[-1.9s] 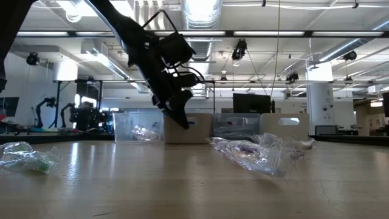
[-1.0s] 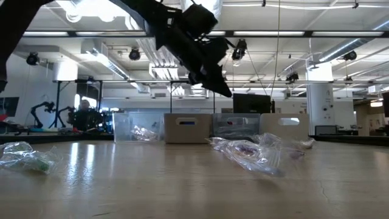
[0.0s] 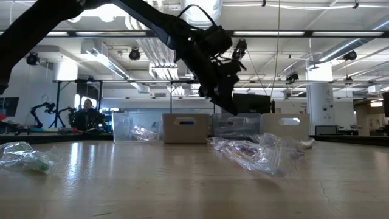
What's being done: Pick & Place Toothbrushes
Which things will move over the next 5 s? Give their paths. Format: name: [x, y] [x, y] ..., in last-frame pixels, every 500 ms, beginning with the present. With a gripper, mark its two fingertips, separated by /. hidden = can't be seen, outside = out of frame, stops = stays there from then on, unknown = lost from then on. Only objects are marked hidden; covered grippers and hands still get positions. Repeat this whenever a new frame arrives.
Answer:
pink toothbrush in clear wrapper: [255, 158] [255, 158] [255, 158] [255, 158] [255, 158] [255, 158] [255, 158] [255, 158] [255, 158] [247, 165] [225, 164]
robot's left gripper: [234, 112]/[234, 112] [227, 43]/[227, 43] outside outside outside outside [220, 33]/[202, 36] [226, 83]/[206, 91] [242, 121]/[221, 130] [244, 148]/[222, 156] [213, 162]/[202, 164]

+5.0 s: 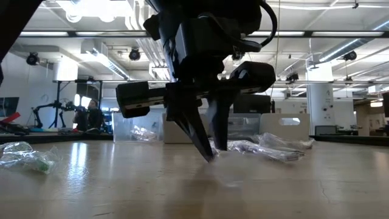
pink toothbrush in clear wrapper: [225, 164] [212, 163] hidden hidden hidden hidden hidden hidden [183, 38] [163, 72] [155, 88]
robot's left gripper: [213, 162]/[202, 164] [201, 162]/[197, 162] [230, 45]/[227, 46] outside outside outside outside outside [180, 37]/[181, 37] [161, 68]/[162, 68] [154, 88]/[155, 87]

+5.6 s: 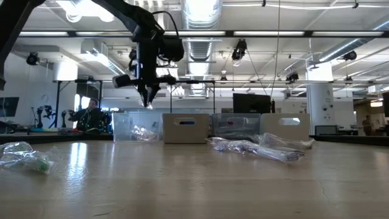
pink toothbrush in clear wrapper: [146, 106] [140, 117] [141, 126] [143, 130] stops
robot's left gripper: [145, 104]/[146, 104] [139, 116]/[140, 116] [141, 125]/[142, 124] [142, 126]/[145, 126] [145, 125]/[153, 123] [161, 106]/[171, 104] [186, 62]/[194, 59] outside outside outside outside

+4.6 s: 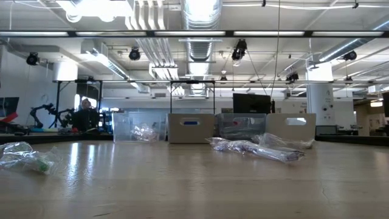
green toothbrush in clear wrapper: [28, 159] [28, 159] [28, 159] [28, 159] [28, 159] [28, 159] [28, 159] [28, 159] [28, 159] [41, 160] [54, 160]
robot's left gripper: outside outside outside outside [122, 28]/[100, 10] [100, 70]/[68, 57] [76, 110]/[38, 104] [54, 131]/[11, 128] [43, 150]/outside [44, 159]/[23, 160] [47, 153]/[45, 153]

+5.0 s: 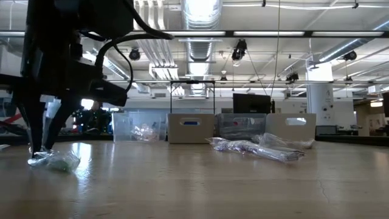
green toothbrush in clear wrapper: [54, 160] [88, 132] [119, 82] [164, 49] [213, 19] [242, 1] hidden hidden hidden hidden hidden
robot's left gripper: [47, 153]/[45, 153] [74, 121]/[74, 121] [102, 83]/[102, 83] [138, 56]/[138, 56] [198, 17]/[198, 17] outside outside outside outside outside outside

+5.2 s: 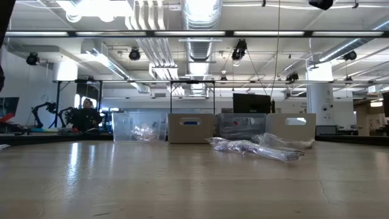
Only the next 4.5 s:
green toothbrush in clear wrapper: hidden [293, 24] [284, 64] [283, 88] [281, 112] hidden hidden hidden hidden hidden
robot's right gripper: outside [297, 29]/[297, 29] [288, 68]/[289, 68] [283, 90]/[283, 90] [286, 114]/[287, 115] [289, 131]/[289, 131] [284, 132]/[286, 133] [277, 108]/[282, 110] [278, 48]/[282, 50] [304, 1]/[304, 2]

